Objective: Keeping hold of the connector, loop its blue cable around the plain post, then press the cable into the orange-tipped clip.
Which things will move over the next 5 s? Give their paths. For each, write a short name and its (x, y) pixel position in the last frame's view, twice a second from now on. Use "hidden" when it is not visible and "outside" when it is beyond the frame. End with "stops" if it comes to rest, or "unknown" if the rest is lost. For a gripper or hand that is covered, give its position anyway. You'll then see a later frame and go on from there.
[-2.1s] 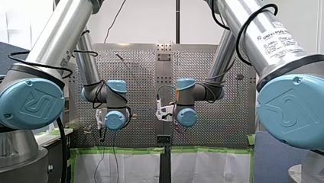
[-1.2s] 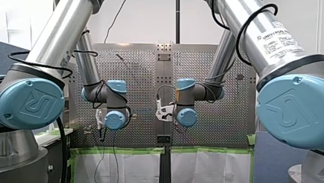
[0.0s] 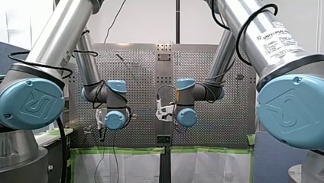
blue cable with connector: (119, 136) (119, 136) (119, 136) (119, 136) (119, 136) (119, 136) (120, 136) (118, 137) (118, 135) (118, 128) (118, 116)
robot's left gripper: (127, 112) (127, 112) (127, 112) (127, 112) (127, 112) (127, 112) (129, 108) (127, 112) (128, 106) (125, 92) (122, 75)
robot's right gripper: (174, 108) (174, 108) (174, 108) (174, 108) (174, 108) (174, 108) (178, 111) (187, 129) (184, 123) (179, 107) (175, 81)

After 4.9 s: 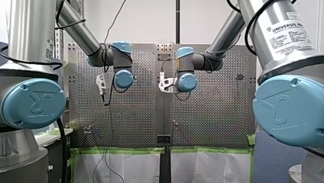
blue cable with connector: (118, 118) (117, 107) (116, 100) (112, 97) (109, 99) (108, 103) (108, 107) (109, 109) (111, 112) (112, 114) (112, 115)
robot's left gripper: (123, 78) (119, 60) (114, 42) (109, 36) (105, 38) (101, 47) (104, 56) (106, 64) (107, 70) stops
robot's right gripper: (176, 87) (174, 60) (172, 45) (171, 43) (171, 46) (172, 51) (173, 54) (174, 58) (171, 65) (168, 75) (166, 90)

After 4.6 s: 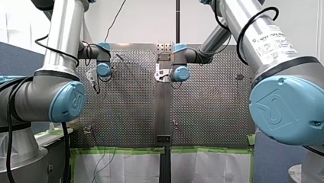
blue cable with connector: (112, 115) (112, 115) (111, 115) (113, 114) (114, 112) (117, 112) (120, 113) (122, 113) (123, 112) (124, 112) (124, 110)
robot's right gripper: (167, 77) (166, 94) (162, 112) (163, 129) (169, 147) (181, 169) (191, 180) (197, 180) (205, 180) (202, 171) (203, 161)

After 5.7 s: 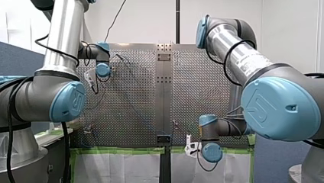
robot's left gripper: (106, 72) (105, 72) (105, 72) (104, 73) (101, 77) (99, 80) (101, 84) (101, 91) (104, 90) (107, 94) (104, 99)
robot's right gripper: (206, 149) (205, 129) (205, 126) (207, 138) (208, 141) stops

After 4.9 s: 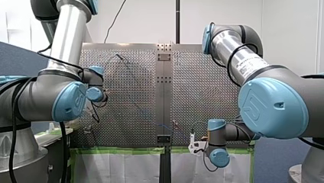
robot's left gripper: (104, 98) (100, 107) (96, 106) (95, 87) (95, 66) (101, 42) (107, 16) (109, 22) (121, 38) (120, 50) (114, 49)

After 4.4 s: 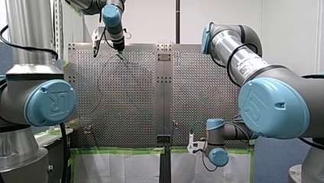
robot's left gripper: (121, 49) (115, 49) (114, 49) (114, 50) (118, 52) (128, 60) (137, 69) (131, 73) (126, 79) (124, 78) (122, 88)

